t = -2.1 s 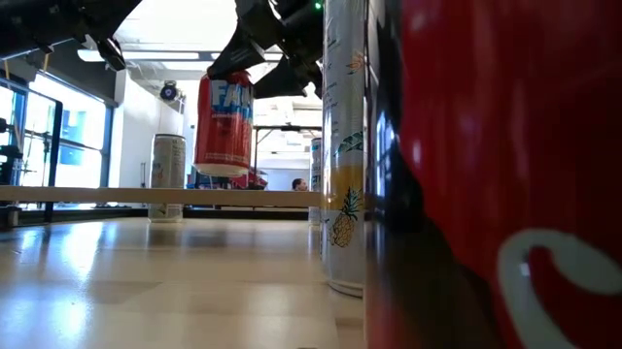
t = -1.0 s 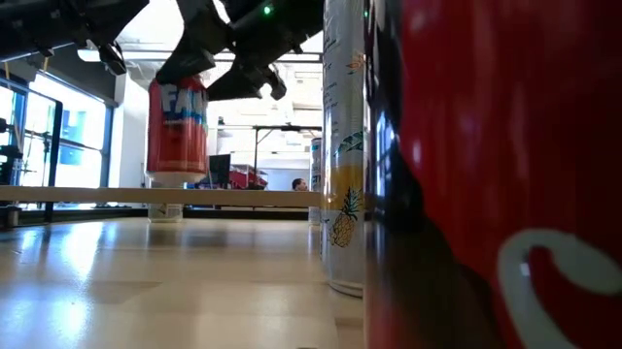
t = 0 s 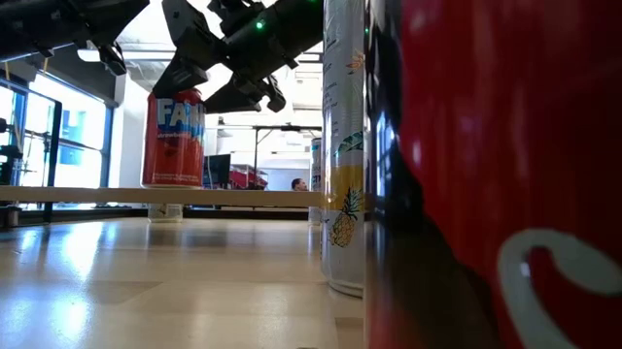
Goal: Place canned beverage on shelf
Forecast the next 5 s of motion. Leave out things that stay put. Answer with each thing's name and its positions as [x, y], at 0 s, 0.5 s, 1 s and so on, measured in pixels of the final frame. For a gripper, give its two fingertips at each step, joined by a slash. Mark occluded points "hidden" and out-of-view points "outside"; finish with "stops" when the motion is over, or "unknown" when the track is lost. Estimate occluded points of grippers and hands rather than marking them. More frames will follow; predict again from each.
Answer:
robot's right gripper: [170, 110]/[204, 123] [161, 96]/[206, 114] [207, 28]/[254, 49] [315, 24]/[359, 38] [429, 83]/[493, 89] [499, 44]/[589, 37] [545, 98]/outside [454, 83]/[509, 91] [350, 107]/[390, 114] [305, 137]/[341, 144] [311, 142]/[345, 148]

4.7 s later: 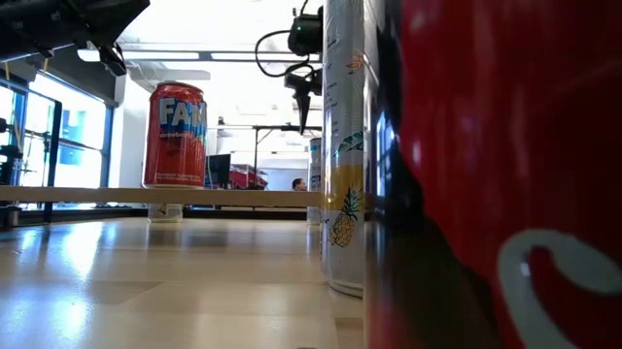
white Celsius Arctic Vibe can: [323, 182] [323, 182] [323, 182] [323, 182] [322, 182] [320, 182] [317, 181] [314, 171] [309, 151] [293, 119] [275, 102]
robot's right gripper: [307, 140]/[342, 147] [312, 142]/[347, 148] [311, 142]/[345, 148] [307, 141]/[340, 146] [312, 154]/[344, 158] [306, 150]/[330, 156] [308, 150]/[329, 155] [305, 149]/[328, 154] [300, 119]/[323, 126] [288, 84]/[312, 96] [271, 62]/[298, 80]

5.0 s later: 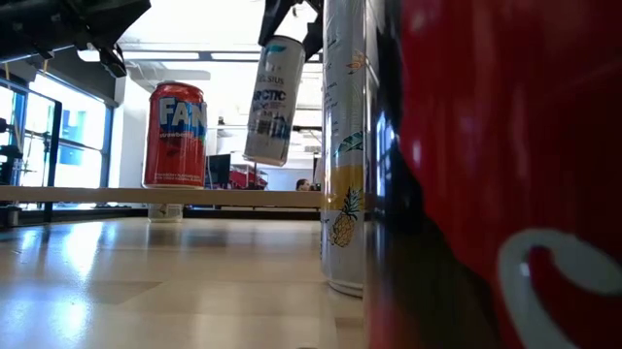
white Celsius Arctic Vibe can: [274, 101] [278, 115] [282, 129] stops
robot's right gripper: [271, 61]/[297, 79] [275, 83]/[302, 97] [273, 93]/[300, 105] [271, 94]/[306, 108] [269, 94]/[310, 110] [278, 69]/[320, 91] [333, 11]/[379, 44] [361, 36]/[414, 56] [476, 75]/[559, 73] [532, 102]/outside [529, 127]/outside

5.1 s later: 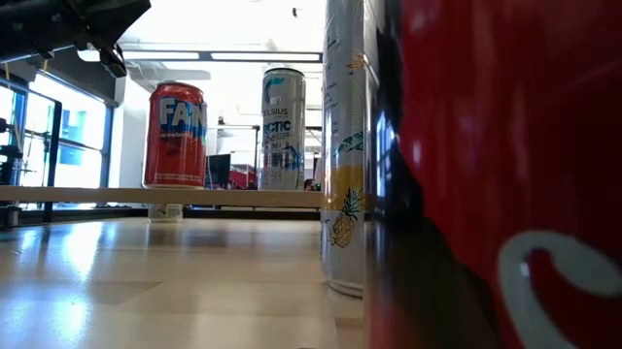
white Celsius Arctic Vibe can: hidden hidden hidden hidden hidden [301, 1] [290, 8] [278, 20] [266, 47] [270, 90] [277, 106]
robot's right gripper: [528, 135]/[620, 131] [529, 141]/[583, 142] [491, 85]/[537, 93] outside/[452, 17] outside outside outside/[317, 3] outside/[301, 20] [253, 15]/[289, 48] [250, 66]/[289, 87] [262, 78]/[302, 95]

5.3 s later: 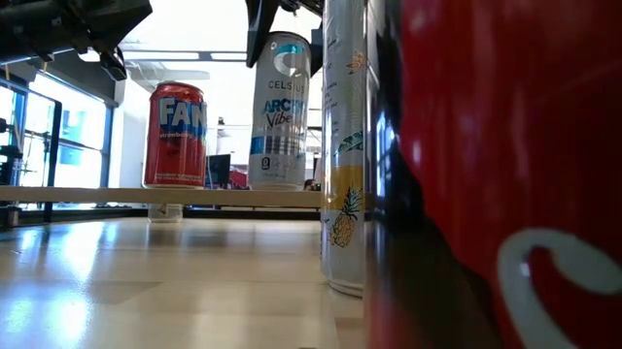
robot's right gripper: [262, 86]/[303, 101] [262, 86]/[304, 102] [262, 83]/[312, 100] [253, 72]/[313, 96] [280, 25]/[340, 58] outside [442, 33]/[491, 68] [427, 79]/[457, 106] [407, 91]/[429, 105] [391, 90]/[405, 93] [390, 88]/[406, 94]

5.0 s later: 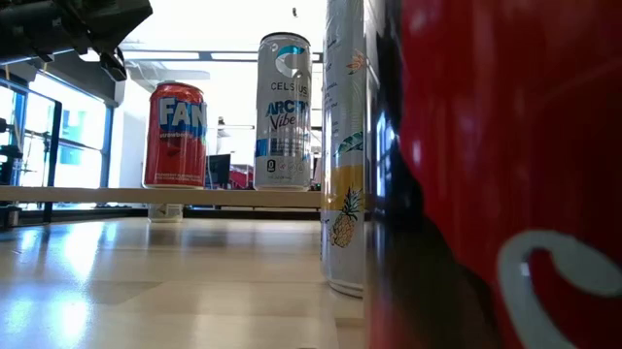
robot's left gripper: [151, 7]/[151, 7] [151, 7]/[151, 7] [151, 5]/[151, 5] [157, 19]/[157, 19] [151, 4]/[151, 4] outside [178, 32]/[178, 32] [185, 42]/[185, 42] [180, 35]/[179, 30] [173, 35]/[170, 25] [136, 75]/[134, 69]

